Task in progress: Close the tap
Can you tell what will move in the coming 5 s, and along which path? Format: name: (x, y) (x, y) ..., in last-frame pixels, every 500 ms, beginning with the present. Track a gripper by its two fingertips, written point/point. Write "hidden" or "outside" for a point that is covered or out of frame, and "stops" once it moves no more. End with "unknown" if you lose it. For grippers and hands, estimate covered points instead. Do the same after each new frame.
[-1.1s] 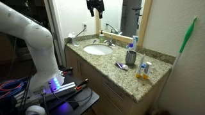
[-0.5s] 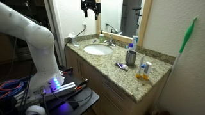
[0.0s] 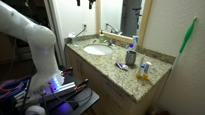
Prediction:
gripper: (91, 9)/(80, 6) (89, 21)/(80, 19) (90, 20)/(81, 19) (99, 24)/(92, 22) (98, 26)/(92, 24) (103, 31)/(97, 29) (104, 31)/(98, 29) (107, 32)/(103, 30) (108, 33)/(104, 31) (110, 36)/(106, 34) (111, 37)/(108, 36)

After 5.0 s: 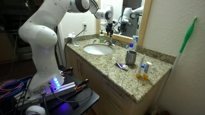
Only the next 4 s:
gripper: (111, 37)/(108, 36) (110, 37)/(109, 37) (108, 39)/(107, 39) (108, 40)/(106, 39) (107, 40)/(106, 39) (107, 40)/(106, 39) (107, 40)/(106, 39) (107, 40)/(106, 39) (103, 40)/(100, 39)

